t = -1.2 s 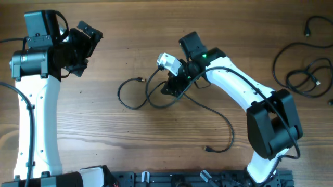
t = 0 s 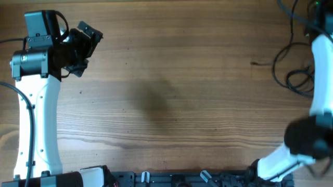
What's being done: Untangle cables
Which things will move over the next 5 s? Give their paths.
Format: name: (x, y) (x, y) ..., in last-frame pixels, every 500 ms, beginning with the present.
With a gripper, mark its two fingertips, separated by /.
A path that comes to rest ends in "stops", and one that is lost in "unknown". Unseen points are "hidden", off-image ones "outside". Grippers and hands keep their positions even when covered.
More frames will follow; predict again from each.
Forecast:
short black USB cable: (288, 39) (304, 27) (295, 27) (272, 27) (266, 26) stops
robot's right gripper: outside outside (319, 17)/(323, 19) (298, 3)/(321, 17) (234, 23)/(261, 21) (231, 42)/(265, 31) (232, 35)/(268, 23) (240, 84)/(274, 77) (232, 99)/(261, 92) stops

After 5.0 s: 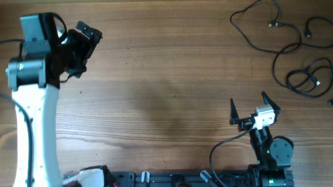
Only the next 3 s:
robot's left gripper: (87, 59)/(101, 34) (85, 88)/(107, 82) (86, 92)/(115, 96) (93, 98)/(120, 101) stops

